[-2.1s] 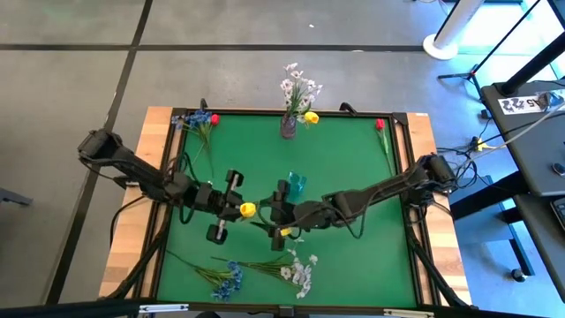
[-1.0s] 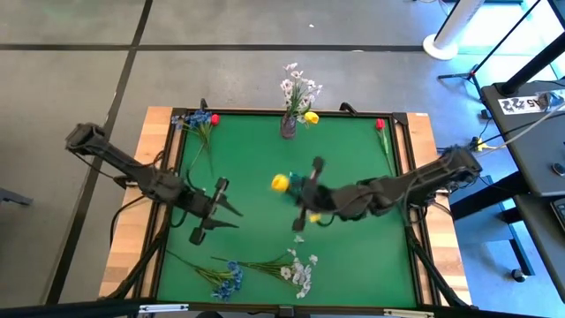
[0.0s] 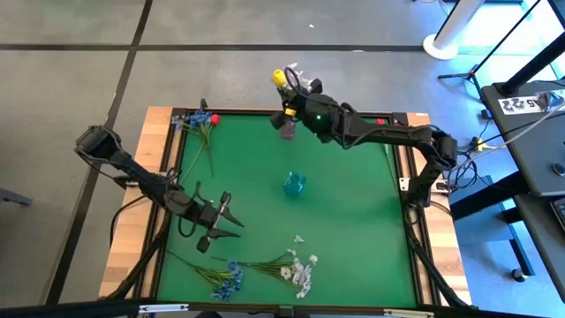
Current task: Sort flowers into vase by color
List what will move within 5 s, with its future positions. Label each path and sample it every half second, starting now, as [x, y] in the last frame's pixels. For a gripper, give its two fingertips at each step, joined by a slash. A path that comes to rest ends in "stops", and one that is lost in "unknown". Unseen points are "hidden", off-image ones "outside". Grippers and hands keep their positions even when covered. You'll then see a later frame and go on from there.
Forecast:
yellow tulip: [284, 94] [286, 92] [290, 89] [289, 90] [289, 90] [289, 90] [285, 102] stops
robot's left gripper: [244, 228]/[240, 237] [245, 226]/[241, 235] [245, 226]/[241, 235] [244, 226]/[241, 234] [244, 226]/[241, 234] [246, 220]/[243, 229] [250, 199]/[249, 209] [241, 178]/[242, 188] [247, 191]/[247, 200] [256, 224]/[254, 234] [264, 252]/[261, 260]
robot's right gripper: [279, 88]/[279, 88] [283, 87]/[283, 86] [287, 86]/[288, 85] [286, 86]/[287, 86] [288, 83]/[289, 83] [286, 87]/[287, 87] [286, 100]/[287, 99] [289, 103]/[297, 97] [291, 105]/[303, 93] [278, 108]/[287, 94] [280, 102]/[288, 85]

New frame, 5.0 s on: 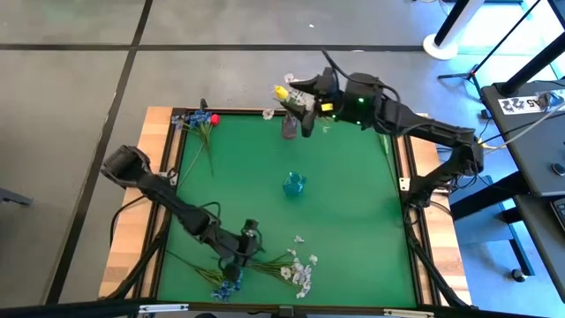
white flower bunch: [279, 268] [279, 268] [279, 268] [282, 264] [284, 220] [280, 211] [275, 217] [276, 198] [289, 132] [289, 105] [292, 93]
robot's left gripper: [266, 254]/[263, 262] [281, 263]/[277, 272] [277, 264]/[273, 279] [278, 256]/[277, 269] [281, 220]/[281, 222] [274, 213]/[274, 214] [270, 223]/[270, 224] [256, 214]/[253, 224] [240, 206]/[237, 217] [247, 179]/[246, 190] [248, 168]/[248, 178]
robot's right gripper: [281, 101]/[290, 84] [305, 103]/[315, 87] [309, 165]/[316, 146] [317, 208]/[323, 188] [315, 238]/[318, 219] [277, 239]/[278, 218] [258, 228]/[263, 209] [265, 211]/[265, 209] [278, 132]/[279, 132] [281, 115]/[282, 115] [286, 104]/[286, 103]

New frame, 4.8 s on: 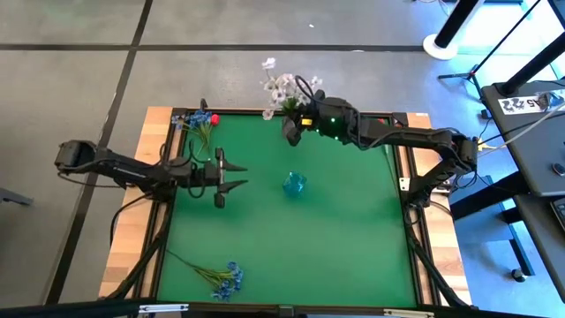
yellow tulip: hidden [286, 106] hidden hidden hidden hidden hidden [279, 90] [283, 91] [287, 93] [290, 91]
white flower bunch: [289, 99] [296, 87] [288, 90] [286, 90] [285, 89] [287, 83] [290, 84] [290, 90] [291, 91] [292, 91] [295, 88]
white flower bunch: [296, 102] [296, 102] [294, 99] [293, 97] [291, 96] [291, 93] [292, 91] [293, 92] [294, 91] stops
robot's right gripper: [283, 110]/[284, 109] [292, 96]/[292, 95] [286, 97]/[286, 96] [284, 99]/[285, 98] [281, 101]/[282, 100] [287, 89]/[288, 88] [285, 94]/[286, 93] [283, 104]/[286, 102] [279, 107]/[289, 98] [279, 110]/[291, 99] [291, 108]/[304, 97]

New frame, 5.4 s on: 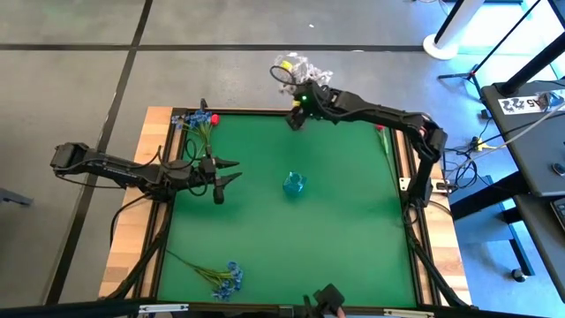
yellow tulip: hidden hidden hidden hidden [318, 134] [302, 156] [295, 160] [293, 159] [292, 155] [267, 137] [248, 154]
robot's left gripper: [240, 164]/[242, 173] [240, 164]/[242, 173] [240, 164]/[242, 173] [242, 184]/[241, 194] [242, 188]/[239, 198] [251, 188]/[249, 198] [268, 182]/[267, 194] [269, 183]/[269, 184] [269, 184]/[269, 184] [256, 163]/[256, 163] [241, 175]/[241, 175]
robot's right gripper: [294, 110]/[307, 100] [297, 103]/[310, 93] [290, 105]/[303, 97] [284, 125]/[290, 112] [283, 182]/[277, 164] [286, 221]/[275, 204] [284, 221]/[273, 204] [277, 214]/[268, 196] [254, 197]/[250, 181] [269, 173]/[268, 167] [240, 160]/[242, 146]

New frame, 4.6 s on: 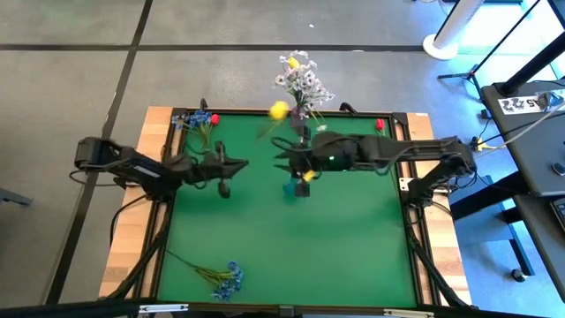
yellow tulip: [260, 133] [245, 159] [246, 155] [248, 156] [273, 123] [296, 88] [299, 86] [299, 94] [298, 99] [296, 104] [296, 106]
robot's left gripper: [249, 163]/[249, 163] [241, 175]/[241, 175] [241, 174]/[241, 175] [241, 173]/[241, 175] [241, 178]/[241, 188] stops
robot's right gripper: [274, 166]/[274, 159] [239, 159]/[241, 144] [244, 169]/[244, 156] [241, 160]/[241, 154] [266, 124]/[266, 124] [293, 86]/[293, 86] [296, 82]/[296, 82] [297, 88]/[297, 88] [296, 96]/[296, 96] [296, 103]/[297, 102] [295, 106]/[298, 104]

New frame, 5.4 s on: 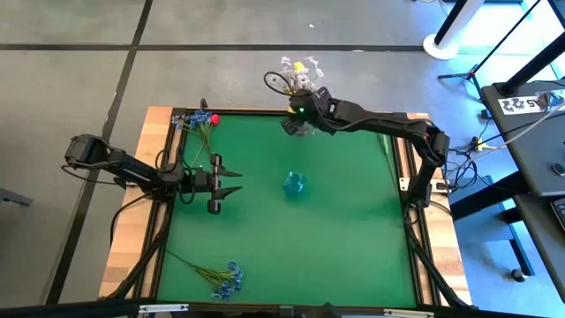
red tulip: [385, 147] [385, 147] [385, 147] [385, 147] [385, 147] [385, 147] [378, 148] [362, 170] [352, 192] stops
robot's left gripper: [242, 177]/[242, 188] [242, 177]/[242, 188] [243, 177]/[242, 188] [243, 178]/[242, 188] [243, 178]/[243, 188] [243, 178]/[243, 189] [243, 178]/[243, 189] [243, 178]/[243, 188] [243, 177]/[244, 188] [243, 186]/[241, 197] [235, 243]/[229, 254]
robot's right gripper: [292, 109]/[301, 102] [304, 111]/[312, 103] [333, 120]/[342, 112] [365, 137]/[375, 132] [375, 137]/[385, 136] [379, 141]/[387, 140] [379, 144]/[379, 144] [358, 164]/[359, 164] [347, 173]/[354, 172] [345, 179]/[349, 177] [328, 173]/[328, 173]

